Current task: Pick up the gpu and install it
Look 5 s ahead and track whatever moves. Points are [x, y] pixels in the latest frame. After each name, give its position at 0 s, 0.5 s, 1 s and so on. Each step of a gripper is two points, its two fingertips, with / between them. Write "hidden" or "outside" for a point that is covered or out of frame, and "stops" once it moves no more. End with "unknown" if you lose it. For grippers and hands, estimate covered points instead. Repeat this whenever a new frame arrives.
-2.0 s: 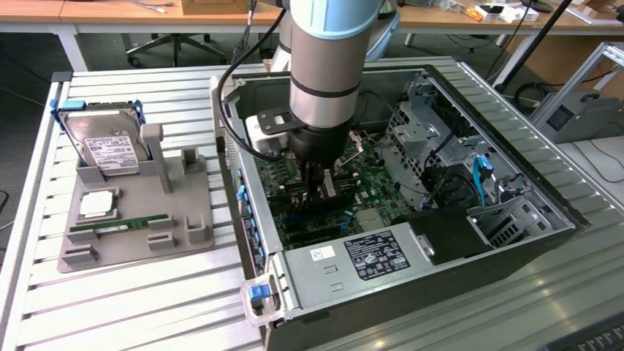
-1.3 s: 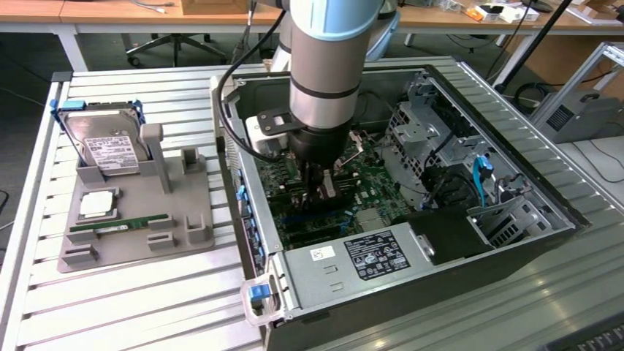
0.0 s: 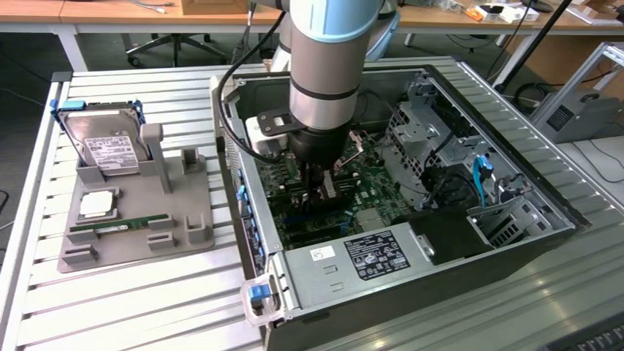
gripper: [308, 194]/[314, 206] [310, 186]/[315, 198] [311, 177]/[316, 189] [313, 177]/[315, 182] [321, 178]/[321, 178] [332, 176]/[332, 176] [339, 175]/[339, 175] [339, 175]/[340, 175] [339, 175]/[340, 175] [334, 176]/[335, 176] [320, 179]/[320, 179]

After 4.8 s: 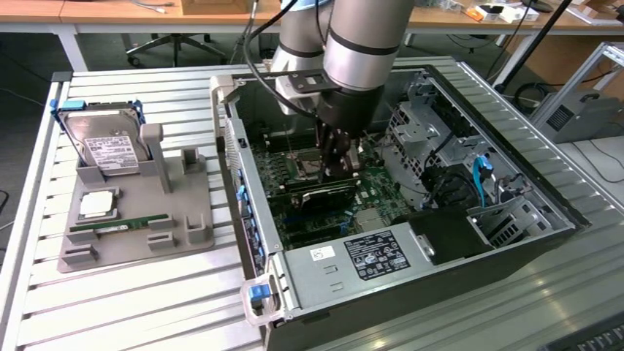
gripper: [326, 178]/[326, 178] [311, 182]/[311, 182] [308, 185]/[308, 185] [306, 187]/[307, 187] [305, 188]/[305, 188] [303, 189]/[303, 190] [301, 191]/[301, 191] [301, 191]/[301, 191] [301, 191]/[301, 192] [302, 186]/[302, 187] [307, 183]/[307, 183]

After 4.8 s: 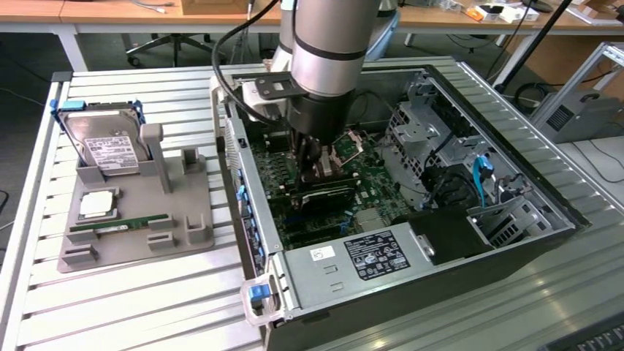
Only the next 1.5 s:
gripper: [303, 184]/[303, 184] [313, 182]/[314, 182] [327, 179]/[327, 179] [336, 177]/[336, 178]

